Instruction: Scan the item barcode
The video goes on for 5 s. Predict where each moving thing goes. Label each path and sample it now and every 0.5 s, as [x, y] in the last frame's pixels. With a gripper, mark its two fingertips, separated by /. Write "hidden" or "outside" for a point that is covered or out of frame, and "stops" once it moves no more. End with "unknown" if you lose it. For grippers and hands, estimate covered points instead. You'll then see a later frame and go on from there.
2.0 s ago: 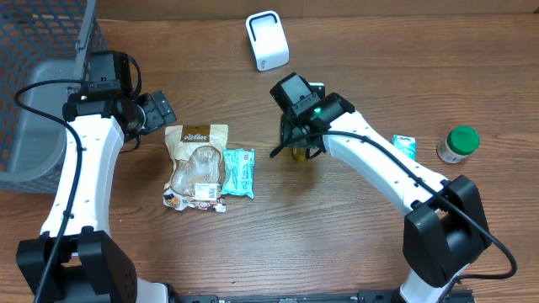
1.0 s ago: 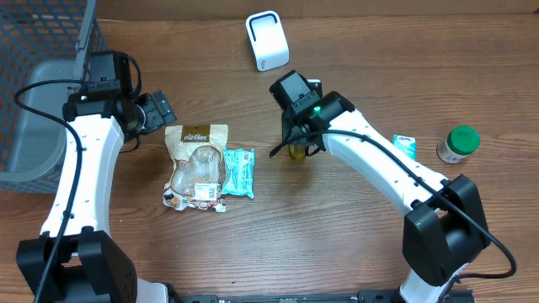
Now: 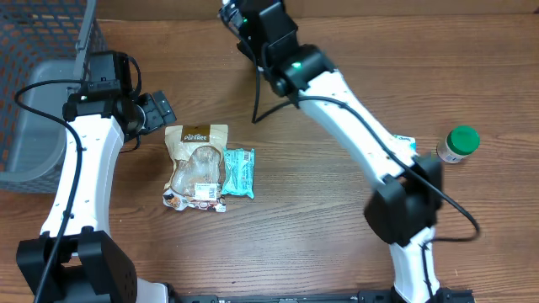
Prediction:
yellow bottle with silver cap: hidden [266, 12] [264, 16] [264, 19] [280, 31] [335, 61] [412, 98] [412, 107] stops
robot's right gripper: [255, 25]/[264, 15] [253, 12]/[260, 2] [252, 23]/[257, 13] [254, 30]/[258, 20] [263, 31]/[269, 22] [347, 68]/[359, 65] [416, 82]/[427, 85] [412, 85]/[432, 92] [408, 82]/[435, 92] [398, 59]/[424, 70] [341, 62]/[367, 68]

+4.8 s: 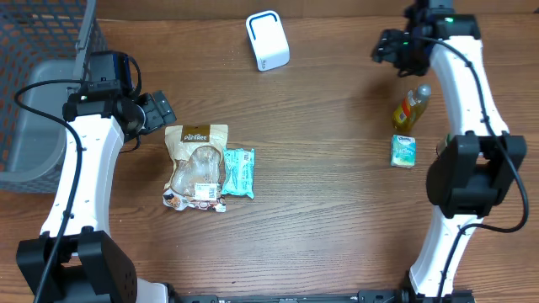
robot's right gripper: [370, 56]/[396, 64] [286, 87]/[323, 88] [235, 139]/[271, 129] [237, 154]/[275, 145] [235, 154]/[274, 145] [234, 153]/[274, 144] [234, 153]/[274, 144] [226, 143]/[265, 134] [235, 143]/[260, 139] [237, 147]/[258, 145] [238, 150]/[256, 149]

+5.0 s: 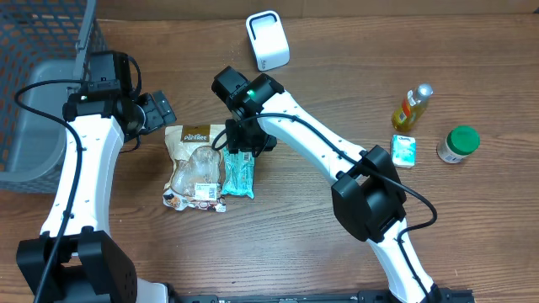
teal wipes packet: [238, 173] [238, 173] [238, 172] [238, 172] [237, 172] [237, 172] [238, 173] [257, 171] [273, 161] [280, 157] [280, 157]
robot's right gripper: [238, 150]/[256, 149] [239, 151]/[258, 150] [241, 158]/[261, 158] [240, 157]/[261, 157] [240, 157]/[261, 157] [241, 158]/[261, 157] [246, 159]/[263, 159] [272, 157]/[281, 157] [296, 148]/[303, 149] [306, 125]/[325, 130] [315, 114]/[352, 127]

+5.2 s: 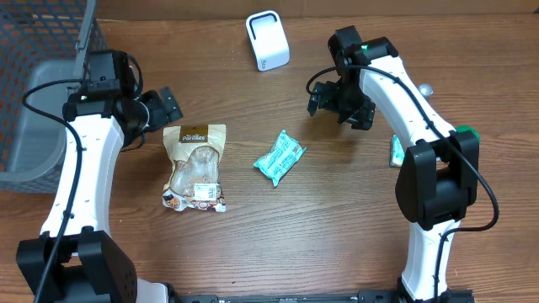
teal wipes packet: [280, 157] [280, 157] [280, 157] [280, 157] [280, 157] [275, 161] [251, 161] stops
robot's left gripper: [142, 131]/[178, 111] [226, 136]/[236, 135] [247, 158]/[262, 157] [251, 157]/[269, 157] [261, 162]/[278, 162] [266, 170]/[268, 170] [233, 170]/[243, 169] [247, 156]/[249, 156] [260, 165]/[260, 165] [265, 166]/[265, 166] [263, 169]/[263, 169]

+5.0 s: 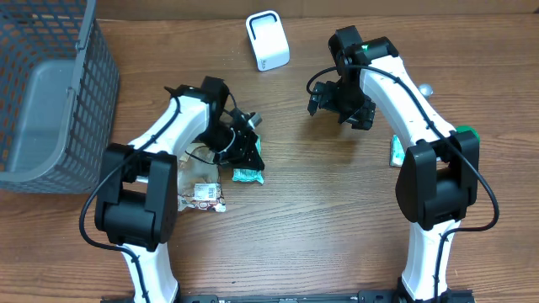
robot's left gripper: [262, 168]/[262, 168] [261, 167]/[262, 167] [267, 175]/[267, 175] [264, 157]/[265, 156] [248, 147]/[253, 145] [256, 156]/[256, 156] [255, 142]/[259, 139] [261, 149]/[265, 147] [262, 149]/[265, 148] [246, 139]/[251, 137] [276, 162]/[279, 162]

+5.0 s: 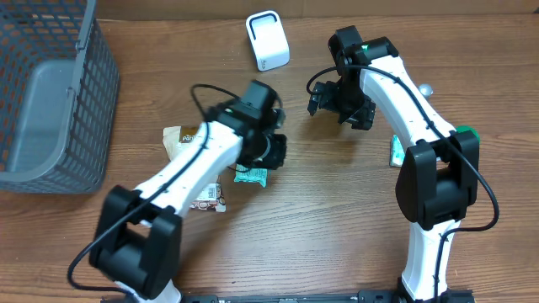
robot's left gripper: [276, 162]/[279, 162] [288, 185]/[289, 185] [274, 186]/[275, 186] [255, 180]/[255, 180] [233, 153]/[256, 159] [215, 156]/[237, 160] [224, 166]/[245, 171] [227, 172]/[247, 176] [233, 172]/[244, 174] [225, 170]/[246, 171] [229, 169]/[249, 169]

